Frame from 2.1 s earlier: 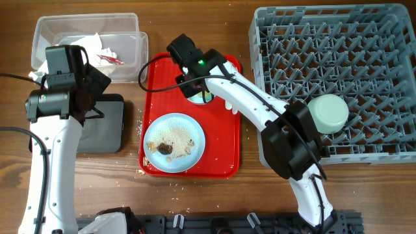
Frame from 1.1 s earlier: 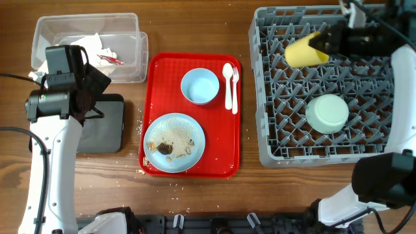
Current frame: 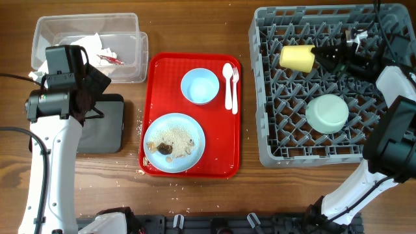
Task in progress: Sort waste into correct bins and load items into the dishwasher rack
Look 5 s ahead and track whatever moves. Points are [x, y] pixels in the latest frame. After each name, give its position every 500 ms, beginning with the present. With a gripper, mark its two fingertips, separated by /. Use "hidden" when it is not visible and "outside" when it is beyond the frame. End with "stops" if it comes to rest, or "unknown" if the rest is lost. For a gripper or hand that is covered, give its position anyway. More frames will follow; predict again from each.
yellow cup: [298, 58] [300, 62] [311, 68] [311, 70] [312, 72] [314, 74] hidden hidden hidden [314, 74] [314, 74]
robot's right gripper: [312, 51]/[312, 51] [315, 55]/[315, 55] [336, 59]/[336, 65] [301, 44]/[303, 45] [314, 58]/[315, 58] [315, 46]/[318, 47] [200, 67]/[227, 63] [191, 69]/[224, 58] [161, 66]/[191, 55] [170, 87]/[191, 78] [180, 94]/[189, 90]

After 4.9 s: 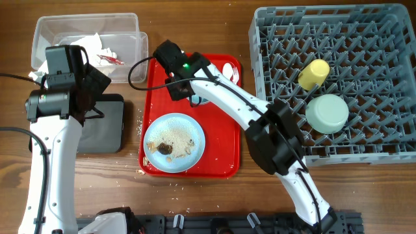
light blue bowl: [200, 86] [200, 86] [200, 86] [277, 65] [354, 45] [355, 52] [355, 59] [358, 77] [355, 79] stops
robot's right gripper: [179, 91]/[188, 88] [179, 95]/[187, 91] [182, 98]/[189, 95] [185, 85]/[185, 85] [340, 30]/[340, 30] [349, 34]/[348, 34] [361, 51]/[360, 55] [384, 32]/[396, 58] [335, 45]/[336, 45] [242, 54]/[258, 56] [213, 77]/[226, 78]

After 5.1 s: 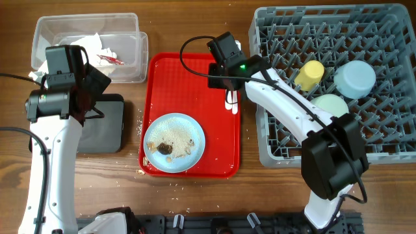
white plastic spoon: [228, 85] [228, 85] [226, 87] [223, 89] [223, 89] [286, 36] [323, 33] [324, 40] [316, 45] stops
robot's right gripper: [213, 76]/[226, 77] [217, 79]/[231, 80] [215, 86]/[227, 85] [218, 89]/[224, 88] [220, 89]/[222, 89] [293, 34]/[295, 34] [338, 22]/[342, 22] [317, 34]/[336, 34] [253, 44]/[270, 47] [217, 89]/[234, 90] [221, 91]/[238, 92]

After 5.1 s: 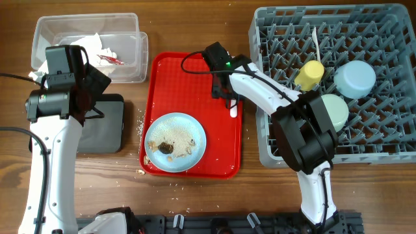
white plastic fork: [233, 94] [229, 92] [321, 26] [322, 49] [320, 55] stops
robot's left gripper: [73, 108]/[96, 80] [73, 108]/[96, 80] [73, 108]/[96, 80] [73, 108]/[96, 80] [73, 108]/[96, 80] [73, 108]/[96, 80] [122, 109]/[142, 83] [197, 142]/[212, 137] [200, 143]/[209, 140] [203, 143]/[206, 142] [197, 136]/[197, 136]
robot's right gripper: [222, 92]/[237, 93] [228, 92]/[230, 92] [323, 19]/[325, 19] [321, 31]/[327, 31] [303, 31]/[314, 32] [300, 41]/[332, 56] [314, 44]/[346, 62] stops

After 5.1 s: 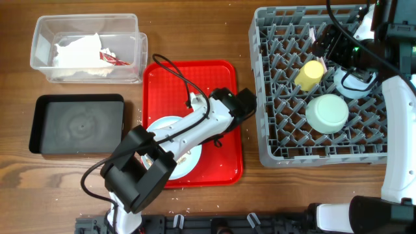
light blue plate: [171, 148] [138, 123] [104, 99] [93, 97] [89, 98] [81, 98] [65, 102] [70, 112] [130, 107] [177, 115] [188, 121]
rice and food scraps: [169, 149] [136, 129] [103, 109] [93, 114] [93, 121] [93, 126] stops
robot's left gripper: [198, 134]/[198, 134] [181, 112]/[181, 112] [129, 83]/[129, 83] [103, 69]/[103, 69] [86, 69]/[86, 69] [60, 74]/[60, 74] [40, 81]/[40, 81] [54, 92]/[54, 92] [123, 85]/[123, 85] [207, 100]/[207, 100] [210, 109]/[223, 107]

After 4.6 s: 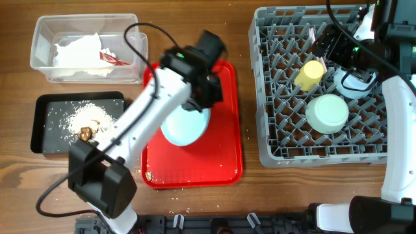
light blue plate: [185, 117] [189, 122] [192, 125] [192, 125] [199, 118] [237, 79] [275, 41] [287, 27] [281, 29] [276, 31] [276, 31]
robot's left gripper: [211, 104]/[211, 104] [208, 108]/[221, 106] [118, 99]/[148, 76] [83, 111]/[110, 84] stops
robot's right gripper: [314, 44]/[346, 62] [315, 44]/[346, 62] [252, 50]/[282, 58] [212, 107]/[229, 102] [217, 116]/[224, 114] [222, 104]/[222, 104] [313, 38]/[313, 39] [321, 31]/[321, 32] [303, 35]/[304, 36] [277, 32]/[302, 37] [252, 102]/[273, 101]

